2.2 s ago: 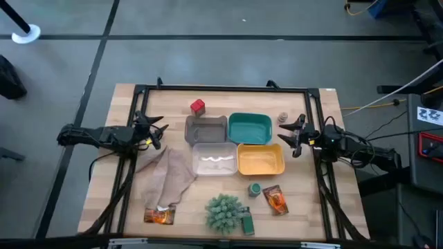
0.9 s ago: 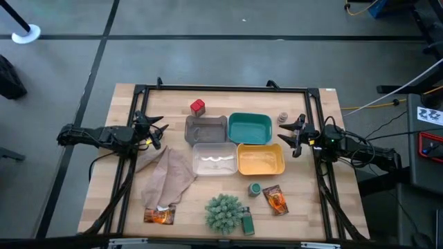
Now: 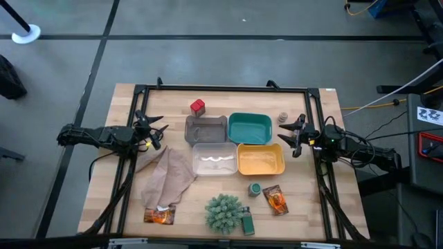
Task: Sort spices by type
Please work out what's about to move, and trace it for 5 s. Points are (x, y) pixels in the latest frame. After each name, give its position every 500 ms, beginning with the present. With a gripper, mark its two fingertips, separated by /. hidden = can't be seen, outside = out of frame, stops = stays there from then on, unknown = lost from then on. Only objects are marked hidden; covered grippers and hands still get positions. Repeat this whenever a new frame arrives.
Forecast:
robot's left gripper: (163, 117)/(168, 124) (163, 117)/(168, 123) (162, 115)/(167, 120) (156, 109)/(162, 114) (147, 124)/(154, 128) (153, 125)/(161, 130) (155, 125)/(161, 131) (154, 126)/(160, 131) stops

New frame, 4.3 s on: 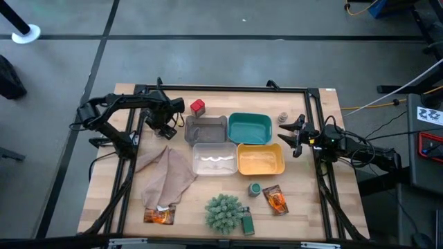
small glass shaker with silver cap: (159, 132) hidden hidden (170, 131) (189, 125) (201, 125) hidden hidden hidden hidden hidden
robot's left gripper: (155, 129)/(161, 134) (155, 129)/(159, 133) (154, 127)/(158, 131) (163, 131)/(166, 134) (183, 123)/(186, 125) (199, 124)/(201, 129) (194, 119)/(193, 125) (196, 120)/(192, 125) (197, 123)/(193, 128) (200, 122)/(196, 127) (201, 122)/(198, 128)

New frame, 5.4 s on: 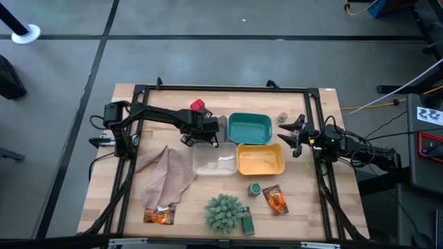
robot's left gripper: (202, 123)/(199, 129) (203, 122)/(198, 130) (207, 120)/(203, 129) (205, 119)/(203, 129) (200, 116)/(200, 126) (199, 114)/(200, 123) (199, 115)/(200, 124) (199, 115)/(200, 124) (199, 115)/(200, 124) (199, 115)/(200, 124) (195, 109)/(196, 118)
robot's right gripper: (278, 135)/(279, 127) (278, 135)/(279, 127) (278, 131)/(280, 123) (279, 125)/(282, 118) (280, 114)/(286, 109) (280, 112)/(286, 108) (281, 115)/(287, 112) (279, 117)/(285, 114) (278, 113)/(284, 109) (281, 116)/(288, 112) (282, 118)/(289, 114)

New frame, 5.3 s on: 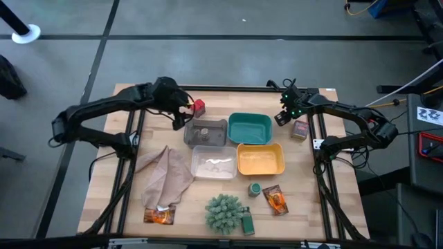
small glass shaker with silver cap: hidden (290, 123) (290, 124) (291, 124) hidden hidden hidden hidden (235, 118) (219, 130) (219, 133)
robot's left gripper: (191, 106)/(193, 115) (188, 106)/(190, 116) (183, 105)/(185, 115) (172, 114)/(174, 123) (173, 118)/(176, 127) stops
robot's right gripper: (283, 117)/(288, 114) (284, 117)/(287, 115) (281, 119)/(288, 114) (289, 120)/(296, 114) (288, 126)/(295, 120) (287, 125)/(293, 120) (283, 117)/(289, 114) (267, 104)/(272, 100) (236, 120)/(239, 114) (218, 130)/(220, 123) (218, 135)/(220, 128)

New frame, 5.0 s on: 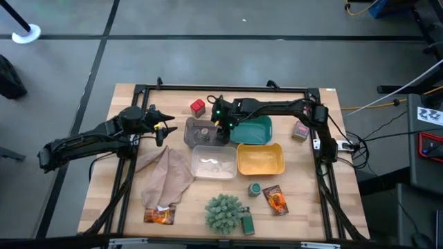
small glass shaker with silver cap: (219, 133) (220, 134) (220, 134) (221, 134) (221, 134) (221, 134) (221, 134) (217, 132) (212, 129) (206, 126) (206, 129)
robot's left gripper: (175, 118)/(177, 127) (175, 118)/(177, 127) (177, 112)/(179, 122) (183, 104)/(187, 112) (192, 96)/(198, 103) (196, 98)/(202, 105) (197, 101)/(202, 108) (196, 104)/(200, 111) (195, 108)/(198, 116) (196, 108)/(199, 115) (204, 110)/(207, 117)
robot's right gripper: (218, 135)/(220, 128) (217, 135)/(219, 127) (218, 130)/(221, 122) (232, 123)/(235, 114) (240, 123)/(243, 114) (249, 126)/(252, 117) (256, 123)/(260, 114) (267, 115)/(271, 106) (270, 123)/(274, 115) (269, 131)/(273, 123) (260, 129)/(265, 121)

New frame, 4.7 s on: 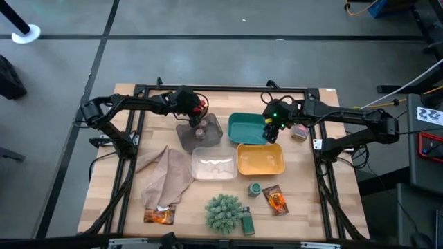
small glass shaker with silver cap: (204, 125) (207, 132) (208, 135) stops
spice tin with red lid: (199, 109) (207, 118) (219, 121) (229, 122) (239, 123) (243, 123) stops
clear plastic container: (215, 164) (215, 167) (215, 172) stops
robot's left gripper: (199, 107)/(202, 113) (208, 115)/(209, 122) (220, 110)/(222, 118) (237, 111)/(238, 119) (244, 119)/(244, 127) stops
robot's right gripper: (264, 129)/(268, 121) (259, 129)/(264, 121) (258, 128)/(263, 120) (258, 128)/(263, 120) (266, 129)/(270, 121) (266, 129)/(270, 121) (258, 128)/(263, 120) (248, 122)/(253, 115) (244, 124)/(249, 117) stops

